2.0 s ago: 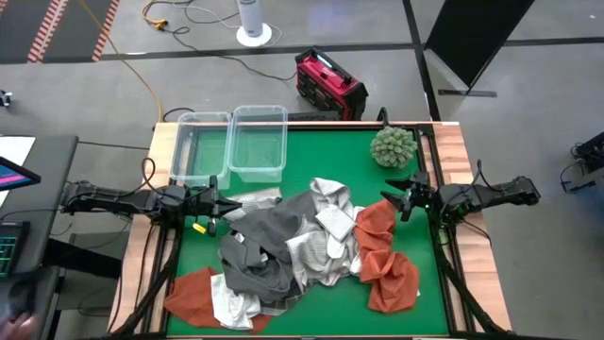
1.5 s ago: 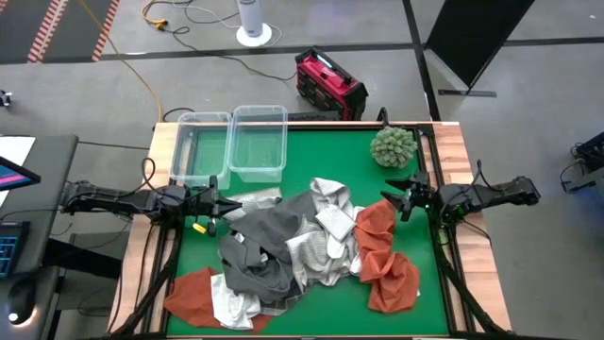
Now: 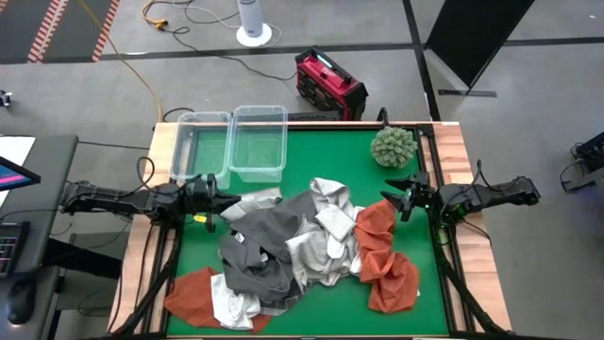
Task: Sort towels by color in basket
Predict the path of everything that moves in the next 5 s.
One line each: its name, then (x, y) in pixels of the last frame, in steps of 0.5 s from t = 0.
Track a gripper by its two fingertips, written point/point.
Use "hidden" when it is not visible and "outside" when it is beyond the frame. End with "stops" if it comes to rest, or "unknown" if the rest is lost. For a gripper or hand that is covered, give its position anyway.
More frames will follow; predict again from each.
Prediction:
dark gray towel: (272, 227) (272, 227) (272, 227) (272, 227) (272, 227) (272, 227) (272, 227) (271, 227) (269, 213) (244, 193) (240, 196)
dark gray towel: (256, 263) (256, 263) (256, 263) (256, 263) (256, 263) (256, 263) (256, 263) (256, 262) (253, 248) (243, 226) (243, 225)
robot's left gripper: (241, 199)/(241, 199) (239, 189)/(239, 189) (238, 187)/(238, 186) (233, 181)/(233, 181) (237, 174)/(237, 174) (257, 190)/(260, 198) (273, 213)/(277, 220) (282, 223)/(283, 225) (275, 190)/(275, 190) (204, 141)/(204, 141) (230, 164)/(230, 164)
robot's right gripper: (380, 191)/(385, 180) (388, 179)/(388, 172) (399, 168)/(392, 168) (389, 176)/(385, 178) (382, 179)/(385, 172) (357, 173)/(364, 161) (351, 176)/(357, 162) (353, 182)/(358, 167) (354, 174)/(360, 160) (349, 166)/(357, 152) (324, 181)/(328, 164)

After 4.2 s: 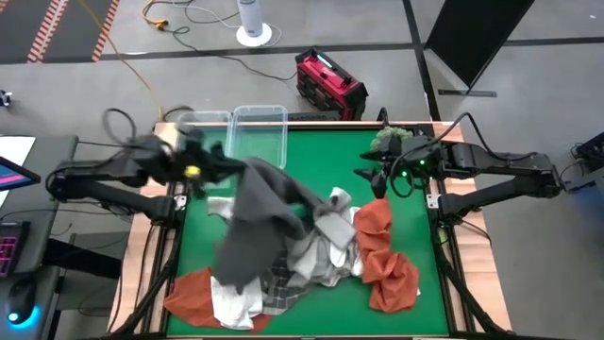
dark gray towel: (267, 203) (229, 186) (248, 202) (266, 218) (274, 226) (275, 223) (284, 208) (241, 164) (170, 106) (143, 71) (189, 85)
dark gray towel: (251, 239) (237, 217) (247, 230) (257, 242) (261, 248) (262, 248) (265, 246) (269, 241) (273, 237) stops
robot's left gripper: (246, 164)/(246, 164) (201, 149)/(201, 149) (235, 190)/(235, 190) (263, 236)/(264, 239) (273, 209)/(278, 222) (281, 230)/(284, 240) (280, 209)/(280, 209) (199, 107)/(199, 107) (110, 34)/(110, 34) (96, 17)/(96, 17) (110, 7)/(110, 7)
robot's right gripper: (352, 170)/(359, 156) (341, 171)/(347, 156) (322, 178)/(327, 161) (329, 173)/(334, 157) (338, 176)/(343, 159) (340, 176)/(344, 159) (339, 176)/(344, 159) (339, 176)/(343, 158) (336, 170)/(341, 153) stops

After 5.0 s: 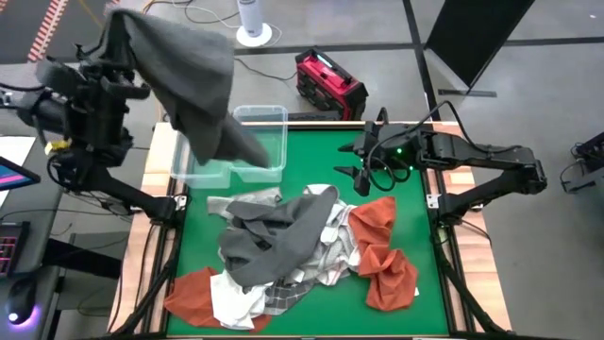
dark gray towel: (189, 85) (191, 70) (204, 57) (204, 63) (186, 84) (198, 117) (222, 133) (206, 140) (202, 142) stops
robot's left gripper: (110, 7)/(110, 7) outside outside (172, 4)/(172, 4) (129, 7)/(129, 7) (189, 65)/(189, 65) (195, 91)/(195, 91) (194, 102)/(194, 102) (195, 129)/(195, 129) (207, 153)/(207, 153) (212, 156)/(212, 156)
robot's right gripper: (333, 168)/(338, 150) (333, 176)/(337, 158) (333, 175)/(337, 157) (333, 175)/(337, 157) (333, 174)/(337, 156) (333, 172)/(338, 154) (333, 175)/(337, 157) (334, 176)/(339, 158) (335, 177)/(339, 159) (335, 178)/(339, 160) (335, 186)/(339, 168)

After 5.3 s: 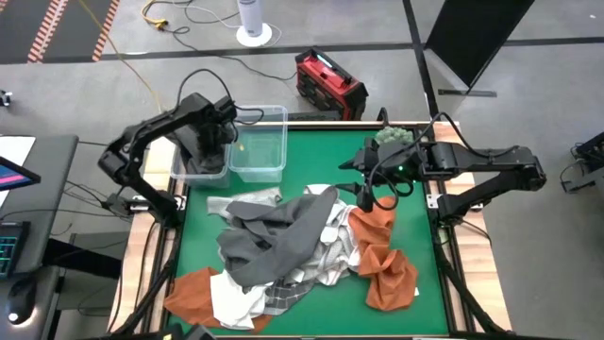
robot's left gripper: (207, 156)/(210, 163) (203, 136)/(209, 147) (224, 127)/(228, 136) (225, 122)/(230, 127) (226, 121)/(226, 121) (201, 138)/(201, 138) (201, 140)/(203, 145) (213, 166)/(213, 167) (205, 158)/(206, 159) (216, 128)/(217, 130) (220, 118)/(225, 123)

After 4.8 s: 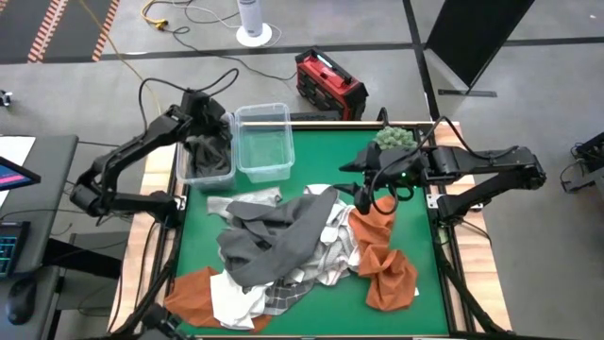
plain white towel: (343, 238) (343, 238) (343, 238) (343, 238) (343, 238) (343, 238) (343, 238) (343, 238) (343, 240) (349, 238) (296, 173)
robot's left gripper: (222, 119)/(226, 123) (222, 120)/(227, 123) (218, 137)/(220, 140) (212, 136)/(215, 138) (228, 136)/(230, 139) (243, 155)/(244, 158) (245, 163)/(246, 167) (234, 157)/(235, 161) (234, 157)/(235, 161) (246, 150)/(247, 154) (257, 133)/(258, 137)
robot's right gripper: (334, 186)/(339, 169) (332, 181)/(339, 165) (332, 181)/(339, 165) (333, 181)/(339, 164) (333, 181)/(338, 165) (323, 208)/(327, 190) (330, 238)/(331, 220) (328, 253)/(329, 235) (329, 243)/(329, 242) (304, 206)/(304, 206) (311, 107)/(311, 106)

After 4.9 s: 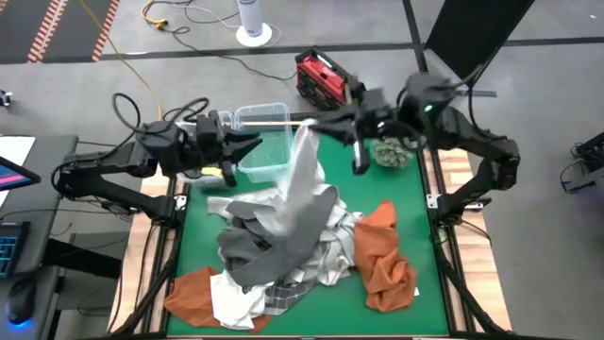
plain white towel: (296, 184) (294, 128) (283, 133) (271, 137) (263, 144) (267, 146) (267, 151) (266, 155) stops
robot's left gripper: (259, 134)/(261, 138) (233, 119)/(234, 123) (230, 129)/(231, 132) (228, 126)/(230, 129) (228, 126)/(229, 129) (226, 128)/(228, 130) (226, 129)/(228, 132) (229, 132)/(231, 135) stops
robot's right gripper: (310, 122)/(310, 121) (288, 79)/(288, 78) (268, 48)/(268, 48) (258, 49)/(258, 48) (243, 128)/(243, 128) (257, 84)/(257, 84) (272, 139)/(273, 139) (266, 156)/(266, 154) (274, 161)/(278, 149) (262, 146)/(266, 132) (267, 155)/(269, 140)

